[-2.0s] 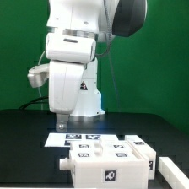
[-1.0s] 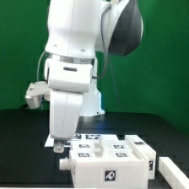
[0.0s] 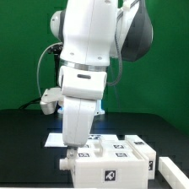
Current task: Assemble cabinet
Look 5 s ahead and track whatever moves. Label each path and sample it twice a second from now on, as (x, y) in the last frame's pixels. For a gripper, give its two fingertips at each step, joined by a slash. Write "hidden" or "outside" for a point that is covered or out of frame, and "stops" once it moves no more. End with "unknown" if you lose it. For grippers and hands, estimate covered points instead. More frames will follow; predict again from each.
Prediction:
white cabinet door: (102, 155) (102, 155) (102, 155) (102, 155) (107, 155) (107, 155) (108, 154) stops
gripper: (72, 154)/(72, 139) (59, 150)/(61, 135) (60, 153)/(60, 138) (65, 161)/(65, 145) (70, 160)/(71, 144) (66, 160)/(66, 144) (65, 162)/(65, 145) (68, 157)/(69, 141) (65, 154)/(66, 139) (62, 157)/(59, 141) (63, 163)/(59, 146)

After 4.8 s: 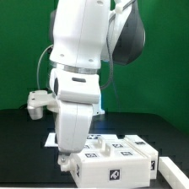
white cabinet body: (109, 164) (109, 164) (109, 164) (109, 164) (108, 164) (101, 160) (89, 153) (84, 150) (85, 149) (89, 149) (91, 144)
white cabinet door: (109, 154) (109, 154) (109, 154) (109, 154) (108, 154) (103, 150) (94, 143) (91, 140) (94, 141) (99, 142) (101, 136)
white cabinet door: (101, 146) (101, 146) (101, 146) (101, 146) (101, 146) (97, 142) (90, 135) (88, 133) (93, 133) (100, 135) (105, 130)
gripper: (62, 159)/(58, 143) (63, 168)/(59, 151) (66, 177)/(62, 158) (65, 181)/(62, 162) (63, 174)/(63, 168) (55, 162)/(55, 156) (44, 132)/(46, 127) (44, 132)/(46, 127) (52, 122)/(55, 118) (61, 120)/(64, 117) (60, 116)/(65, 113)

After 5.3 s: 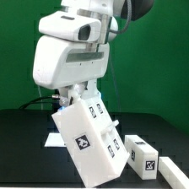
white cabinet body: (92, 141) (91, 140) (90, 143) (89, 146) (77, 152) (63, 161) stops
white cabinet door: (102, 132) (100, 133) (97, 136) (91, 141) (66, 143) (37, 145) stops
white cabinet door: (108, 126) (109, 128) (110, 132) (107, 136) (79, 136) (44, 136) stops
gripper: (67, 105)/(72, 103) (69, 106)/(75, 104) (73, 104)/(81, 103) (75, 109)/(83, 107) (67, 107)/(91, 104) (65, 109)/(89, 105) (50, 112)/(73, 107) (35, 112)/(58, 107) (26, 119)/(48, 111) (8, 123)/(27, 114) (1, 126)/(20, 116)

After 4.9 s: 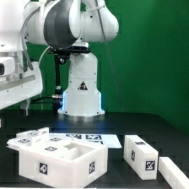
white cabinet door: (37, 145) (37, 145) (37, 145) (37, 145) (37, 145) (37, 145) (40, 145) (44, 146) (58, 151) stops
white cabinet door: (44, 136) (44, 136) (44, 136) (44, 136) (44, 136) (47, 137) (52, 138) (56, 140) (71, 144) stops
gripper: (1, 126)/(20, 116) (1, 133)/(20, 123) (8, 138)/(27, 128) (5, 133)/(23, 123) outside/(14, 129) (6, 146)/(24, 134) (16, 147)/(34, 135) (18, 148)/(36, 136) (28, 149)/(47, 137) (28, 149)/(46, 137) (18, 158)/(38, 145)

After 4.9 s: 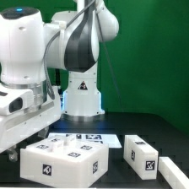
gripper: (18, 158)/(38, 145) (18, 160)/(38, 147) (23, 166)/(42, 152) (25, 165)/(41, 153) (31, 159)/(32, 158) (29, 145)/(29, 145) (28, 138)/(31, 136) (22, 151)/(40, 139) (21, 159)/(41, 145) (24, 166)/(44, 151) (24, 167)/(44, 152)

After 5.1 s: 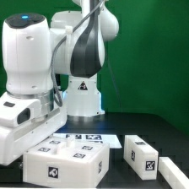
white cabinet body: (66, 163) (66, 162) (67, 159) (68, 151) (72, 149) (80, 144) (79, 137) (83, 134) (79, 128) (81, 132) (81, 134)
white cabinet door: (62, 153) (61, 152) (62, 148) (65, 142) (70, 141) (80, 137) (80, 129) (84, 128) (78, 121) (78, 126) (76, 129)
white cabinet door: (71, 145) (73, 144) (76, 141) (80, 134) (85, 133) (95, 129) (95, 123) (99, 121) (97, 117) (99, 122) (97, 127)
gripper: (26, 166)/(42, 153) (30, 160)/(37, 156) (32, 148)/(38, 144) (35, 135)/(41, 131) (43, 122)/(50, 118) (52, 117)/(58, 113) (52, 109)/(59, 105) (57, 105)/(64, 101) (59, 95)/(67, 93) (62, 98)/(71, 96) (69, 99)/(78, 98)

